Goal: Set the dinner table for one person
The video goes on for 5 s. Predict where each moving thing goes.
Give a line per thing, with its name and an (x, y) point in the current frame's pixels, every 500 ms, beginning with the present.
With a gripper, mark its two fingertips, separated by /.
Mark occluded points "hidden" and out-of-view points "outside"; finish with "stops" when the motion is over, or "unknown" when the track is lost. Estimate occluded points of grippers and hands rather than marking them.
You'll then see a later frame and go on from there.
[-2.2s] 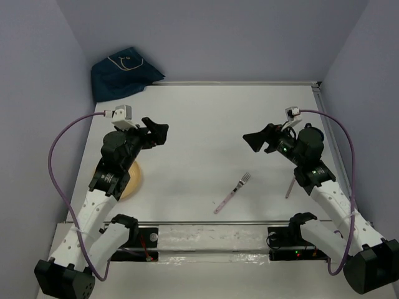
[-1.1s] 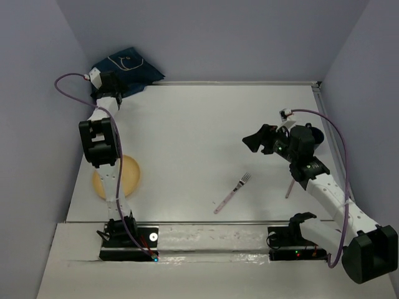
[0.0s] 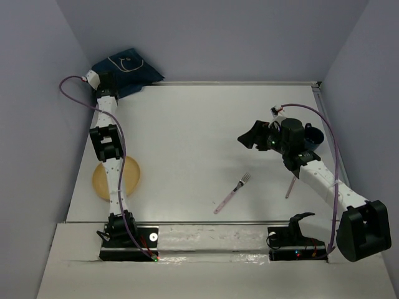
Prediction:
dark blue whale placemat: (123, 75) (153, 71) (181, 82) (197, 107) (198, 118) (198, 118) (198, 118) (199, 116) (201, 116) stops
robot's left gripper: (109, 98)/(112, 94) (131, 89)/(131, 89) (173, 46)/(173, 46) (182, 121)/(198, 117) (141, 113)/(158, 105) (129, 123)/(140, 114) (127, 119)/(133, 114) (131, 122)/(141, 112) (150, 120)/(158, 109) (150, 126)/(156, 115) (145, 125)/(152, 114)
robot's right gripper: (237, 138)/(248, 139) (236, 137)/(247, 137) (239, 133)/(254, 133) (242, 136)/(258, 136) (232, 137)/(246, 137) (193, 147)/(199, 144) (194, 153)/(198, 150) (206, 142)/(206, 142) (210, 134)/(210, 134) (212, 132)/(212, 132) (212, 131)/(212, 131)

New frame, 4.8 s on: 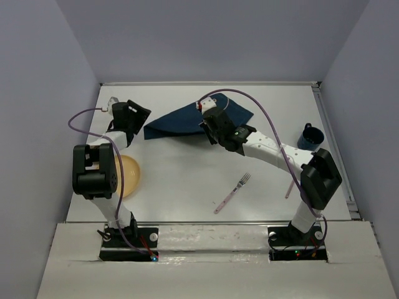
dark blue whale placemat: (202, 118) (203, 120) (198, 120) (182, 66) (200, 119) (204, 131) (207, 134) stops
robot's left gripper: (143, 122)/(150, 111) (150, 129)/(157, 119) (158, 108)/(158, 108) (157, 48)/(157, 48) (173, 133)/(173, 133) (180, 154)/(180, 154) (170, 158)/(182, 152) (166, 154)/(177, 149) (159, 166)/(171, 160) (159, 165)/(170, 160) (163, 162)/(165, 161)
robot's right gripper: (212, 131)/(212, 131) (213, 129)/(213, 129) (223, 120)/(223, 120) (246, 60)/(246, 60) (245, 138)/(245, 138) (251, 152)/(251, 152) (254, 156)/(267, 159) (249, 153)/(261, 155) (251, 158)/(259, 159) (254, 156)/(261, 157) (254, 153)/(254, 153)

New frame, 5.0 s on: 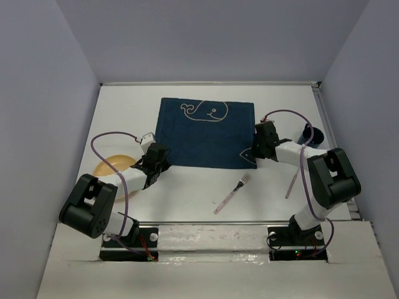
yellow plate: (116, 178) (116, 178) (116, 178) (116, 178) (117, 178) (121, 178) (148, 142) (198, 117) (202, 131) (203, 135) (203, 136)
robot's left gripper: (163, 162)/(165, 161) (170, 164)/(170, 164) (163, 166)/(177, 161) (156, 131)/(175, 127) (121, 127)/(143, 124) (119, 129)/(141, 127) (118, 129)/(140, 127) (122, 129)/(145, 127) stops
robot's right gripper: (254, 153)/(254, 153) (258, 152)/(258, 152) (259, 150)/(264, 151) (227, 142)/(237, 143) (147, 159)/(156, 157) (138, 168)/(142, 167) (155, 150)/(155, 150) (223, 120)/(223, 120) (223, 131)/(223, 131) (220, 133)/(227, 134) (248, 121)/(256, 124)

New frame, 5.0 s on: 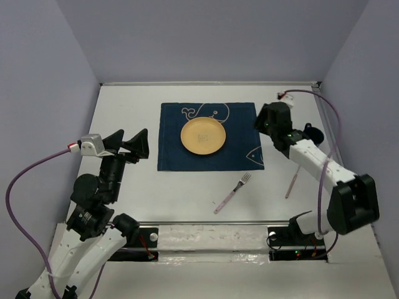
dark blue mug: (310, 138) (310, 138) (310, 138) (303, 133) (250, 108) (246, 109) stops
pink-handled fork: (233, 193) (233, 193) (233, 193) (233, 193) (233, 193) (233, 193) (233, 193) (233, 193) (233, 193) (233, 193) (229, 183)
robot's left gripper: (124, 129)/(146, 128) (124, 129)/(146, 129) (125, 129)/(147, 130) (126, 129)/(148, 129) (127, 128)/(149, 129) (129, 128)/(151, 128) (146, 127)/(167, 129) (181, 138)/(196, 142) (213, 180)/(223, 186) (227, 189)/(233, 195) (230, 194)/(230, 195)
robot's right gripper: (255, 120)/(263, 123) (304, 131)/(312, 137) (302, 133)/(308, 136) (297, 127)/(297, 127) (245, 106)/(245, 106) (239, 106)/(239, 106) (232, 107)/(243, 105) (245, 98)/(261, 98) (267, 131)/(280, 133) (266, 136)/(278, 139) (266, 136)/(278, 139)

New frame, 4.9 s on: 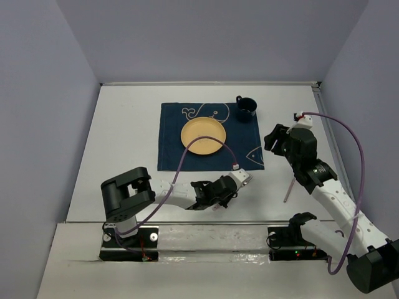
pink-handled fork: (233, 192) (219, 159) (183, 134) (175, 136) stops
pink-handled knife: (294, 179) (294, 179) (294, 179) (294, 179) (294, 179) (294, 179) (294, 179) (294, 179) (295, 180) (294, 171) (289, 164)
robot's left gripper: (230, 195)/(231, 195) (220, 166)/(220, 166) (178, 128)/(179, 128) (175, 139)/(176, 139) (174, 141)/(175, 141) (168, 142)/(180, 141) (166, 114)/(187, 113) (165, 141)/(184, 149) (160, 147)/(179, 158) stops
robot's right gripper: (266, 136)/(278, 139) (265, 136)/(277, 138) (262, 137)/(274, 139) (262, 138)/(273, 139) (261, 138)/(273, 139) (262, 139)/(273, 141) (267, 142)/(277, 145) (280, 165)/(286, 170) (294, 181)/(298, 184) (294, 176)/(294, 176) (283, 161)/(289, 163)

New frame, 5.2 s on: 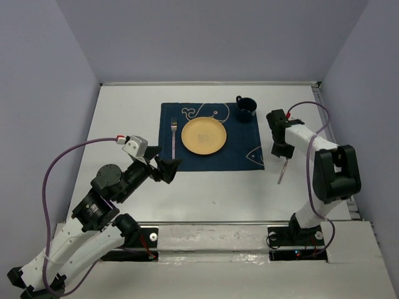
pink-handled knife: (287, 161) (287, 161) (287, 162) (289, 163) (288, 159) (286, 148) (251, 141) (238, 136) (236, 138) stops
robot's left gripper: (163, 147)/(182, 158) (163, 147)/(182, 158) (164, 147)/(183, 159) (165, 148)/(183, 159) (165, 148)/(183, 159) (171, 149)/(189, 160) (178, 149)/(196, 157) (168, 143)/(186, 149) stops
robot's right gripper: (281, 156)/(288, 158) (280, 165)/(280, 165) (285, 167)/(285, 167) (292, 167)/(292, 167) (289, 169)/(293, 171) (282, 154)/(283, 155) (249, 149)/(250, 149) (237, 143)/(237, 143) (235, 144)/(235, 144) stops

